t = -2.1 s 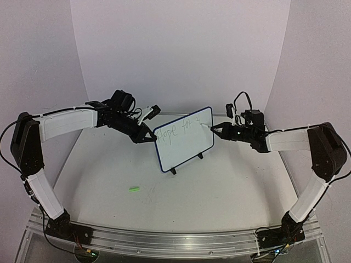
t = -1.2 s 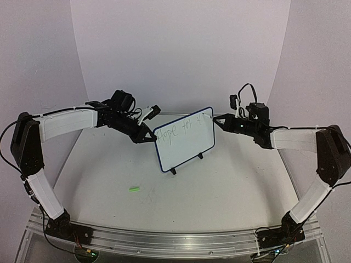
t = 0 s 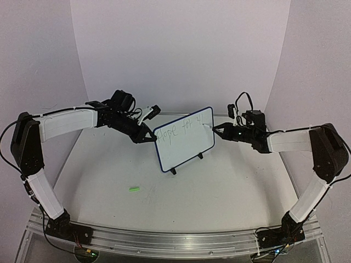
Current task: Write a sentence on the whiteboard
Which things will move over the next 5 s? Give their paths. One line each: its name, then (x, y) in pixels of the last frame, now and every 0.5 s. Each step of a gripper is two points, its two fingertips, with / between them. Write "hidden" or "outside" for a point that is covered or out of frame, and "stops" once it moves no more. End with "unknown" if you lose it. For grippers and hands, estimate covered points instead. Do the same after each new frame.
white marker pen: (212, 128) (212, 126) (212, 125) (213, 123) (213, 122) (213, 123) (214, 127) (215, 129) (215, 126) (215, 123) (216, 121)
right gripper: (212, 130)/(213, 127) (213, 128)/(213, 126) (213, 126)/(213, 124) (213, 125)/(213, 122) (213, 124)/(213, 121) (213, 125)/(214, 123) (214, 129)/(214, 127) (215, 130)/(215, 128) (215, 128)/(216, 125) (215, 125)/(216, 122) (216, 123)/(216, 121)

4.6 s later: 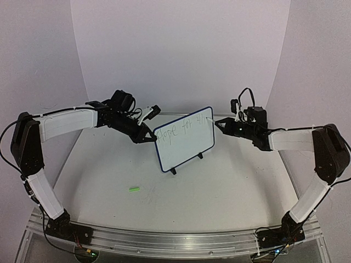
white marker pen: (215, 122) (216, 121) (216, 120) (215, 122) (214, 123) (214, 124) (215, 125) (218, 125) (227, 123) (214, 137) (196, 153)
right gripper: (215, 124)/(216, 122) (216, 123)/(216, 121) (216, 122)/(216, 120) (215, 124)/(215, 121) (214, 125)/(214, 123) (214, 126)/(215, 124) (215, 127)/(216, 124) (217, 127)/(218, 125) (227, 125)/(228, 123) (213, 139)/(214, 137) (196, 155)/(196, 153)

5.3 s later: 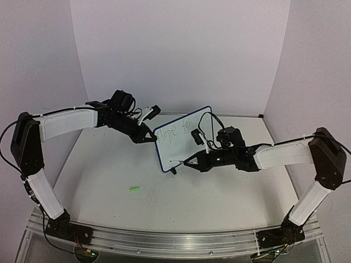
white marker pen: (184, 162) (178, 155) (177, 154) (177, 158) (179, 162) (179, 158) (179, 157) (181, 158) (180, 160) (181, 161) (185, 153)
right gripper: (184, 164)/(184, 161) (177, 156)/(177, 154) (176, 156)/(177, 153) (177, 159)/(177, 157) (179, 164)/(179, 161) (179, 160)/(179, 158) (179, 159)/(179, 156) (181, 160)/(182, 157) (180, 162)/(180, 160) (180, 162)/(181, 160) (185, 155)/(185, 152)

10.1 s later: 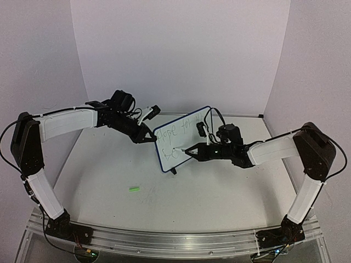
white marker pen: (185, 151) (185, 152) (187, 152) (189, 152) (189, 151) (190, 149) (190, 151) (190, 152) (190, 153) (190, 154) (189, 156)
right gripper: (185, 153)/(185, 150) (185, 154)/(185, 151) (187, 154)/(187, 152) (189, 154)/(189, 151) (189, 152)/(189, 150) (189, 151)/(190, 148) (189, 152)/(190, 150) (190, 154)/(190, 151) (190, 155)/(190, 152) (190, 156)/(190, 153) (189, 158)/(189, 156)

